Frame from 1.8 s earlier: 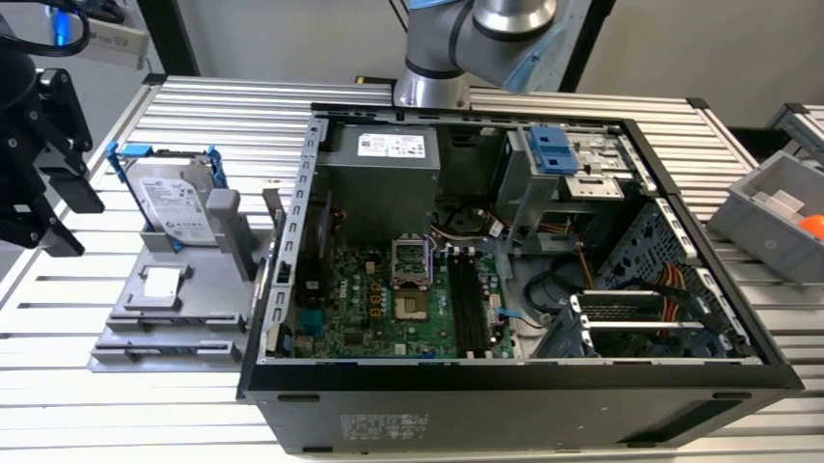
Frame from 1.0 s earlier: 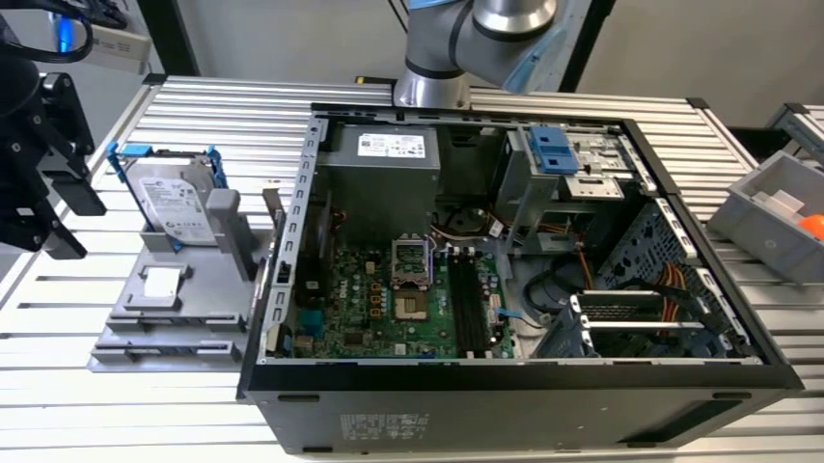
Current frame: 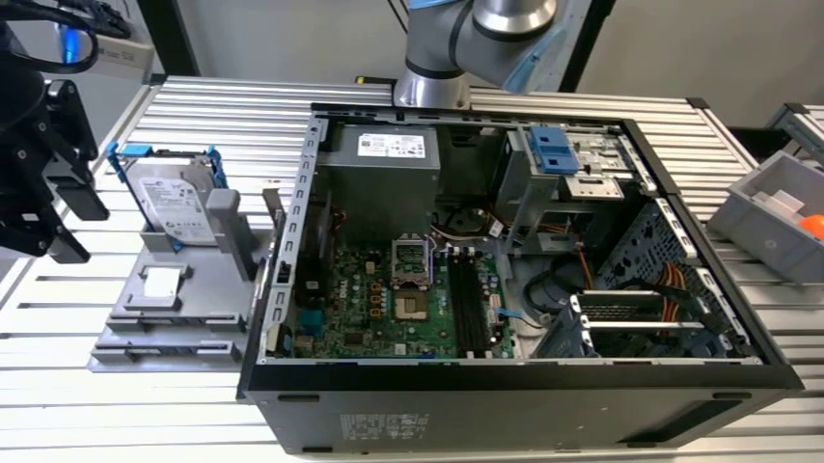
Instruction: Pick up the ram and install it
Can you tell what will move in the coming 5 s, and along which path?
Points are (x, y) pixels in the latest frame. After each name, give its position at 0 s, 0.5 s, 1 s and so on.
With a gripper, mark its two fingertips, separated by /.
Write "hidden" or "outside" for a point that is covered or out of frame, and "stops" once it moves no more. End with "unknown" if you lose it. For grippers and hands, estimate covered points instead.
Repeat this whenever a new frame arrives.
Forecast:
gripper: (97, 184)/(54, 273) (99, 187)/(57, 276) (101, 191)/(60, 279) (104, 195)/(63, 283) (105, 198)/(66, 286) (107, 201)/(68, 288) (110, 205)/(72, 292) (112, 207)/(74, 294) (115, 210)/(78, 296) (117, 213)/(81, 300) (123, 217)/(81, 303)

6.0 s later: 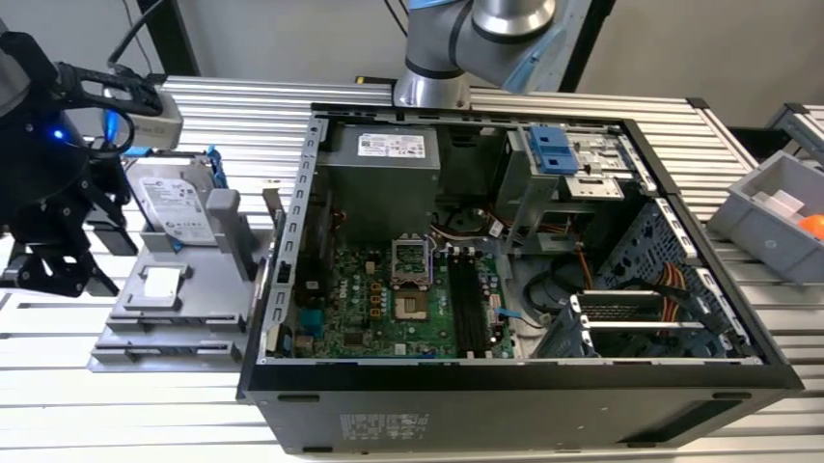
gripper: (128, 223)/(86, 309) (130, 227)/(89, 312) (132, 230)/(93, 314) (136, 233)/(97, 317) (139, 236)/(101, 320) (141, 239)/(104, 323) (145, 243)/(108, 326) (150, 246)/(115, 329) (153, 251)/(118, 333) (155, 255)/(121, 336) (157, 258)/(124, 339)

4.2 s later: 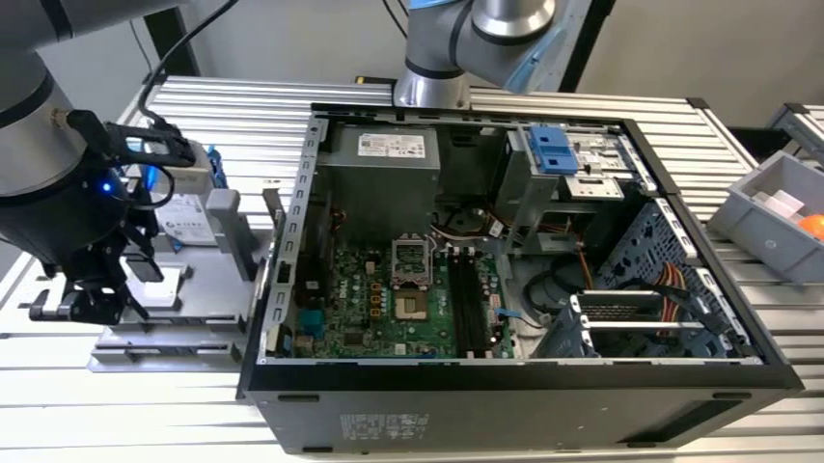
gripper: (154, 253)/(120, 334) (156, 256)/(122, 337) (158, 259)/(125, 340) (159, 262)/(127, 342) (161, 264)/(129, 344) (161, 264)/(129, 345) (162, 267)/(130, 347) (164, 269)/(132, 348) (167, 273)/(135, 351) (169, 278)/(138, 355) (170, 281)/(140, 358)

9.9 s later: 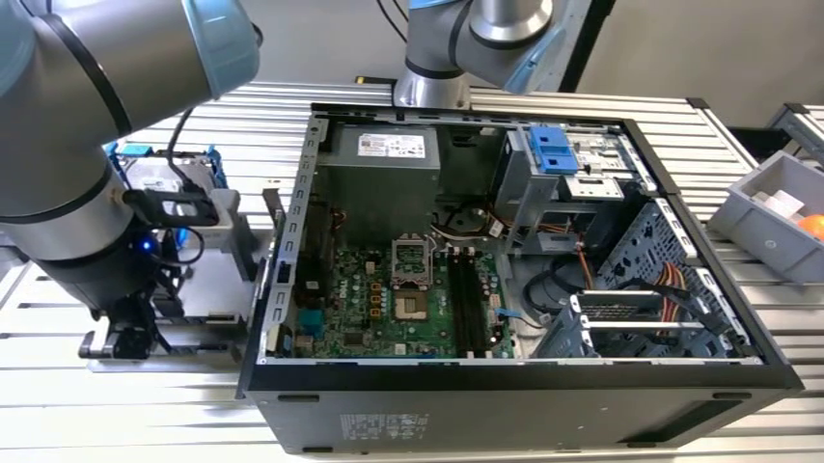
gripper: (175, 292)/(146, 368) (175, 294)/(147, 369) (175, 297)/(147, 372) (175, 301)/(147, 376) (175, 305)/(147, 381) (175, 307)/(148, 383) (176, 308)/(148, 384) (176, 308)/(149, 384) (167, 349)/(167, 349) stops

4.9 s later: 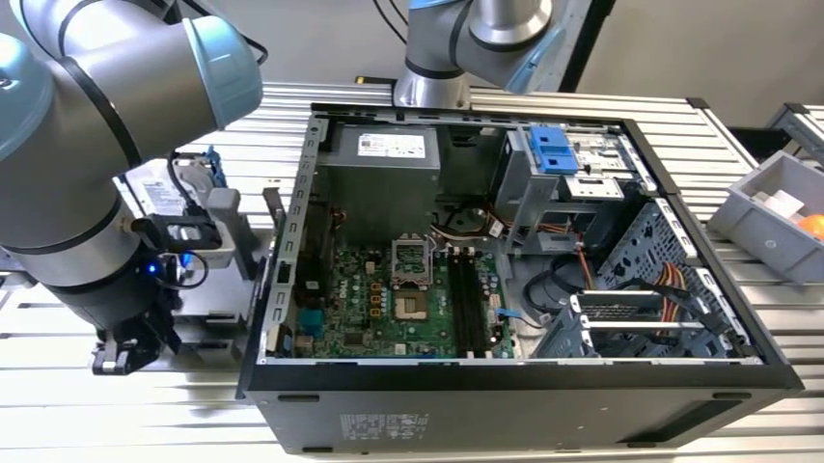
black RAM stick: (163, 350) (163, 350) (163, 350) (163, 348) (162, 346) (160, 345) (158, 343) (155, 340) (152, 336) (148, 333) (146, 329)
gripper: (167, 349)/(167, 349) (167, 349)/(167, 349) (167, 349)/(167, 349) (166, 348)/(166, 348) (165, 346)/(165, 346) (163, 344)/(163, 344) (161, 342)/(161, 342) (159, 339)/(159, 339) (156, 336)/(156, 336) (154, 332)/(154, 332) (152, 329)/(152, 329)

